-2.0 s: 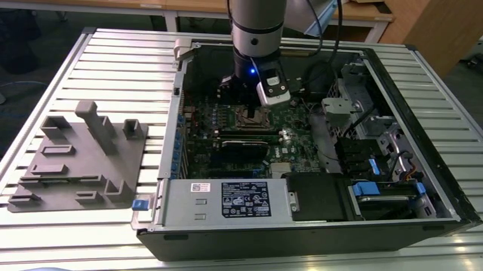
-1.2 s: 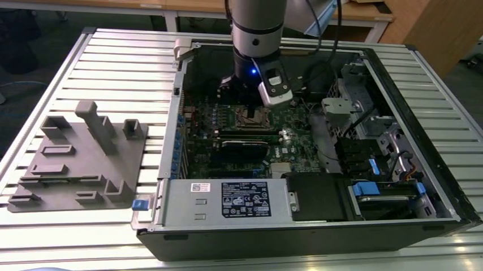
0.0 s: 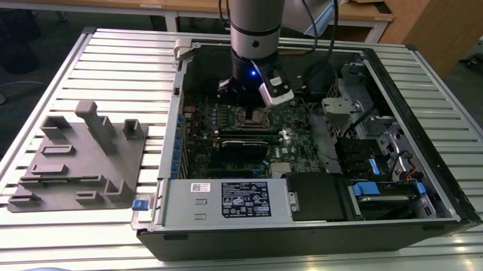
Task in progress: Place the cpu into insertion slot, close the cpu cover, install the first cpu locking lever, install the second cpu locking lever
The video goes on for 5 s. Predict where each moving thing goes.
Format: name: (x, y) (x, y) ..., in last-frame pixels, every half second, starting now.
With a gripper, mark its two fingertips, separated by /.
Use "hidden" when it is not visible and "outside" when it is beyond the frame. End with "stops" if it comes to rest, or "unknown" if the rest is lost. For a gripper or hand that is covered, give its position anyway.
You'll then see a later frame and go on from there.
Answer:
gripper: (250, 121)/(250, 121) (248, 121)/(248, 121) (246, 122)/(246, 122) (246, 122)/(246, 122) (246, 122)/(246, 122) (246, 123)/(245, 123) (243, 125)/(243, 125) stops

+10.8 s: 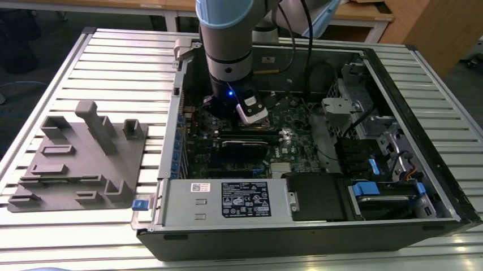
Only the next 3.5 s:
gripper: (236, 130)/(236, 130) (234, 131)/(234, 131) (234, 131)/(234, 131) (235, 127)/(234, 127) (235, 123)/(235, 123) (239, 123)/(239, 123) (249, 123)/(248, 123) (254, 122)/(254, 122)

